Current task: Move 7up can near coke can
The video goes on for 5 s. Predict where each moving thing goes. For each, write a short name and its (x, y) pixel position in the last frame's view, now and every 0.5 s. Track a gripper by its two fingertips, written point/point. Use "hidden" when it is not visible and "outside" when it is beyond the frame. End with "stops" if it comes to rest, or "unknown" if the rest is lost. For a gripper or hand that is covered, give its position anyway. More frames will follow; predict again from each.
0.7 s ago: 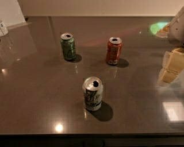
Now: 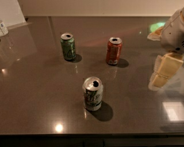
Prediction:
silver 7up can: (93, 94) (93, 94) (93, 94) (93, 94) (93, 94) (93, 92) (100, 83) (111, 70) (117, 61) (121, 56) (124, 57)
robot gripper: (148, 38)/(151, 88) (130, 46)/(133, 97) (112, 55)/(115, 105) (102, 64)/(105, 115) (92, 73)/(94, 115) (88, 76)/(88, 103) (95, 69)/(92, 89) (107, 57)/(102, 74) (114, 49)/(109, 64) (119, 45)/(113, 57) (121, 45)/(116, 57)

